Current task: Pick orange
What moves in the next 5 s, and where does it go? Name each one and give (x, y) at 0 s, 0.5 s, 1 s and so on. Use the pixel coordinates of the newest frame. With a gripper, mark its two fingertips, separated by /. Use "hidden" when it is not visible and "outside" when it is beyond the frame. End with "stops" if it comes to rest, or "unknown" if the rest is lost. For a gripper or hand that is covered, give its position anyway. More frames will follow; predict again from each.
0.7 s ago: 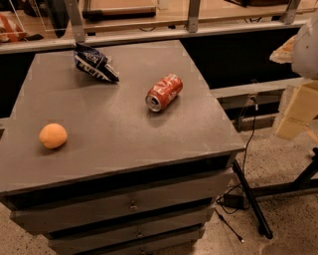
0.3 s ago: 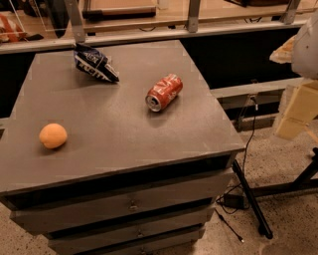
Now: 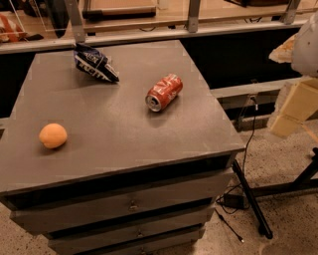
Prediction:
robot gripper: (270, 137)/(270, 57) (260, 131)/(281, 58) (231, 111)/(261, 46) (185, 85)/(217, 23) (138, 82)/(162, 18) (112, 97)/(137, 38) (95, 104)/(126, 49) (83, 108)/(121, 55) (84, 119)/(119, 66) (89, 130)/(116, 77) (89, 137)/(108, 83)

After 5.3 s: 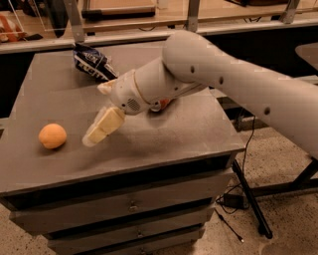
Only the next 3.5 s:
orange: (53, 136) (53, 136) (53, 136) (53, 136) (53, 136) (52, 135) (50, 131) (56, 120)
robot gripper: (86, 142)/(99, 88) (78, 149)/(86, 94) (70, 151)/(79, 97) (61, 151)/(71, 98) (56, 154)/(63, 103) (47, 148)/(51, 115) (42, 141)/(43, 120) (47, 130)/(49, 108)

